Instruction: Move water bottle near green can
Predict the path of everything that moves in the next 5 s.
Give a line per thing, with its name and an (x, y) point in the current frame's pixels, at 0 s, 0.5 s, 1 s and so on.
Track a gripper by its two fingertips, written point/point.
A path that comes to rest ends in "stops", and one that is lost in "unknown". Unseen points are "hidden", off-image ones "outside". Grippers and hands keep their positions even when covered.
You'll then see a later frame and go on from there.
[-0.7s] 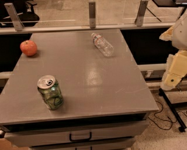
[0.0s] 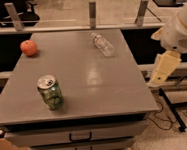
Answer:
clear plastic water bottle: (103, 45) (103, 45) (103, 45) (103, 45) (103, 45) (102, 44) (93, 47) (84, 56) (78, 69) (71, 81) (68, 89)
green soda can: (51, 93) (51, 93) (51, 93) (51, 93) (51, 93) (51, 93) (51, 93) (51, 93) (51, 93) (49, 94) (44, 100)
robot gripper with yellow fingers: (152, 85)/(152, 37) (123, 76)/(129, 36) (109, 69)/(118, 37) (104, 64)/(113, 38) (98, 58)/(108, 40) (101, 53)/(108, 43) (98, 56)/(102, 46) (94, 64)/(96, 53) (90, 77)/(90, 64) (86, 89)/(85, 74) (83, 97)/(81, 80)

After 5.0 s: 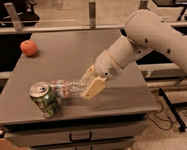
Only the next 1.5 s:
clear plastic water bottle: (68, 89) (72, 93) (75, 94) (75, 94)
green soda can: (44, 100) (43, 102) stops
robot gripper with yellow fingers: (83, 97)/(81, 80) (86, 104)/(82, 77) (90, 107)/(86, 68) (99, 84)/(97, 47)

